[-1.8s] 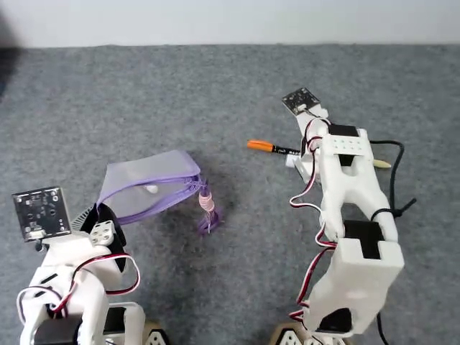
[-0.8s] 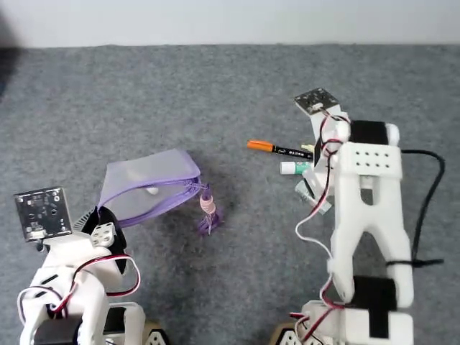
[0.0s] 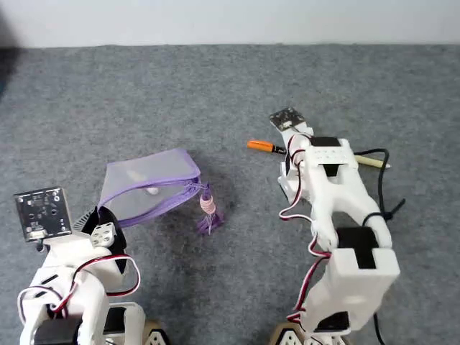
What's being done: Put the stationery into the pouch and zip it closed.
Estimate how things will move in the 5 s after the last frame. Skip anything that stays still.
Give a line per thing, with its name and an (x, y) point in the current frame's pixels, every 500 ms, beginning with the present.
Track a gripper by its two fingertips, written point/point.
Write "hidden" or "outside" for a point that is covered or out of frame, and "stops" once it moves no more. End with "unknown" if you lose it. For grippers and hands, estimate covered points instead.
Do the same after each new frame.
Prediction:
pale blue eraser: hidden (306, 205) (299, 216) (258, 209) (186, 184) (138, 172) (144, 169) (153, 174) (138, 177) (134, 178) (133, 178)
left gripper: (96, 207)/(101, 206) (96, 207)/(101, 206) (94, 204)/(100, 202) (93, 195)/(99, 194) (93, 191)/(99, 190) stops
right gripper: (295, 203)/(317, 189) (294, 203)/(310, 193) (285, 206)/(299, 198) (248, 205)/(263, 193) (172, 186)/(189, 170) (118, 172)/(134, 154) (127, 169)/(142, 152) (140, 174)/(157, 154) (179, 162)/(196, 145) (233, 166)/(252, 151) (277, 175)/(300, 160)

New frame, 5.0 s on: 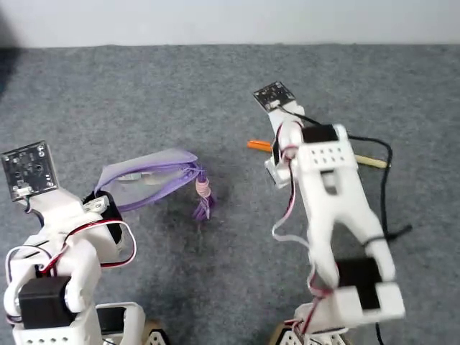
purple mesh zipper pouch: (146, 178) (146, 178) (146, 178) (146, 178) (146, 178) (145, 180) (145, 181) (145, 178) (146, 171) (147, 167) (147, 167)
green and white glue stick: hidden (307, 167) (304, 173) (290, 184) (287, 164) (233, 170) (174, 173) (141, 165) (134, 161) (139, 168) (141, 166)
left gripper: (94, 191)/(100, 190) (94, 192)/(100, 191) (94, 192)/(100, 191) (94, 192)/(100, 191) (94, 192)/(100, 191) (95, 197)/(101, 196) (96, 201)/(102, 199) (98, 196)/(103, 195) (101, 184)/(107, 183) (104, 175)/(110, 175) (104, 175)/(110, 175)
right gripper: (277, 175)/(300, 160) (289, 171)/(310, 154) (287, 181)/(306, 161) (284, 191)/(297, 179) (284, 177)/(296, 166) (230, 190)/(246, 178) (167, 195)/(187, 180) (132, 180)/(151, 164) (128, 176)/(145, 159) (130, 172)/(155, 148) (204, 142)/(215, 131)

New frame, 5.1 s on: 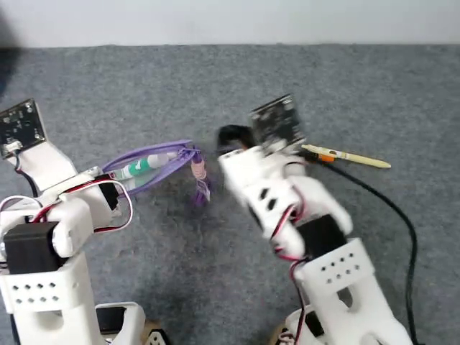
orange and black marker: (290, 152) (290, 152) (290, 152) (289, 152) (276, 160) (265, 161) (254, 160) (216, 173) (176, 152) (158, 128) (141, 160)
right gripper: (219, 137)/(227, 128) (263, 153)/(276, 142) (260, 154)/(280, 139) (258, 156)/(275, 139) (256, 154)/(268, 142) (247, 147)/(258, 139) (238, 140)/(247, 133) (201, 146)/(211, 141) (164, 120)/(180, 117) (148, 100)/(168, 98) (144, 128)/(168, 117)

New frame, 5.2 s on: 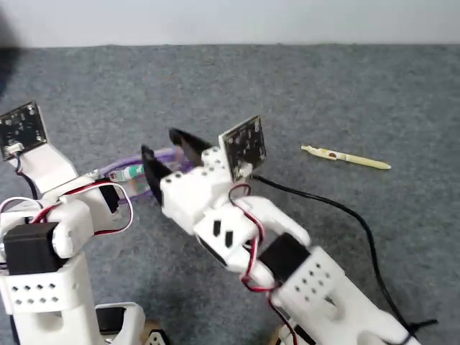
purple mesh zipper pouch: (145, 172) (145, 172) (145, 172) (146, 173) (146, 174) (146, 174) (146, 174) (146, 174) (145, 170) (144, 165) (143, 163)
green and white glue stick: (137, 170) (141, 169) (141, 170) (141, 170) (142, 171) (142, 171) (142, 171) (142, 171) (142, 167) (142, 161) (141, 161)
pale yellow pen: (346, 157) (346, 157) (346, 157) (347, 156) (344, 159) (331, 173) (307, 186) (278, 205) (242, 209) (200, 143) (169, 109)
right gripper: (143, 146)/(171, 129) (204, 125)/(232, 112) (270, 165)/(296, 146) (289, 163)/(310, 144) (304, 160)/(320, 143) (302, 155)/(313, 145) (282, 157)/(292, 150) (252, 166)/(264, 159) (220, 168)/(237, 161) (192, 105)/(210, 99) (162, 70)/(181, 64)

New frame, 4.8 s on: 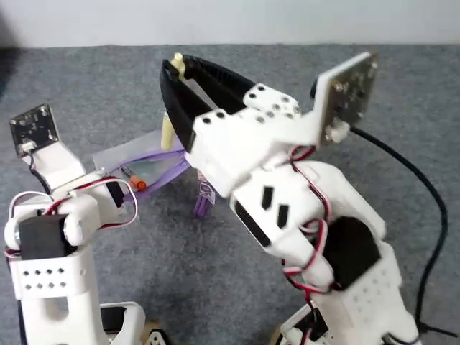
purple mesh zipper pouch: (144, 165) (143, 161) (142, 157) (142, 153) (142, 153) (142, 153) (142, 152) (141, 152) (141, 151) (140, 147) (134, 192)
green and white glue stick: (142, 161) (140, 160) (137, 159) (134, 158) (134, 158) (134, 158) (134, 158) (133, 158) (133, 158) (132, 157) (142, 214)
orange and black marker: (130, 175) (131, 173) (132, 171) (134, 168) (133, 168) (133, 168) (133, 168) (133, 168) (132, 168) (132, 165) (134, 191)
pale yellow pen: (172, 103) (164, 119) (155, 136) (147, 152) (148, 152) (148, 152) (149, 152) (148, 151) (147, 151) (147, 146) (137, 205)
left gripper: (107, 178)/(113, 179) (104, 173)/(110, 174) (101, 168)/(107, 168) (98, 162)/(103, 163) (98, 162)/(103, 163) (98, 162)/(103, 163) (98, 162)/(103, 163) (97, 162)/(103, 163) (97, 162)/(103, 162) (97, 162)/(103, 162) (82, 133)/(89, 130)
right gripper: (165, 61)/(183, 56) (158, 83)/(178, 75) (151, 104)/(173, 95) (144, 126)/(168, 114) (157, 137)/(180, 125) (171, 148)/(192, 136) (181, 157)/(200, 145) (179, 152)/(196, 142) (177, 148)/(191, 140) (185, 130)/(201, 121) (176, 165)/(191, 152)

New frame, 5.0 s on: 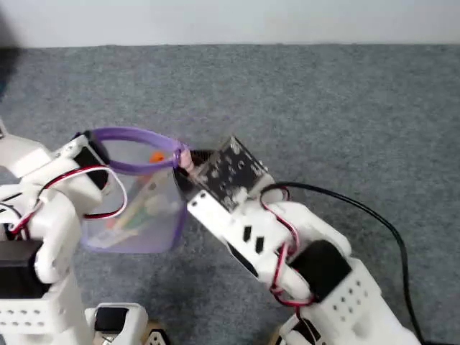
purple mesh zipper pouch: (134, 192) (169, 195) (155, 206) (152, 256) (154, 253) (155, 250) (157, 244) (157, 223) (157, 202) (146, 209) (151, 206)
green and white glue stick: (142, 214) (157, 213) hidden (140, 260) (142, 260) (144, 259) (145, 259) hidden hidden hidden hidden
orange and black marker: (134, 191) (162, 194) (140, 211) (137, 259) (140, 257) (143, 256) (146, 251) (148, 232) (149, 213) hidden (145, 206)
pale yellow pen: (137, 205) (167, 213) (164, 226) (156, 260) (157, 258) (159, 256) (160, 254) hidden hidden hidden hidden
left gripper: (82, 133)/(89, 130) (167, 121)/(175, 117) (128, 154)/(191, 147) (208, 103)/(215, 103) (187, 94)/(193, 93) (165, 84)/(171, 84) (148, 89)/(154, 89) (152, 150)/(159, 150) (157, 211)/(163, 212) (121, 164)/(126, 164) (129, 135)/(134, 135)
right gripper: (176, 165)/(191, 152) (195, 203)/(211, 190) (205, 197)/(220, 184) (203, 198)/(217, 185) (201, 192)/(217, 179) (200, 186)/(216, 173) (199, 177)/(216, 165) (200, 159)/(217, 148) (201, 141)/(218, 132) (202, 191)/(218, 178) (196, 218)/(213, 203)

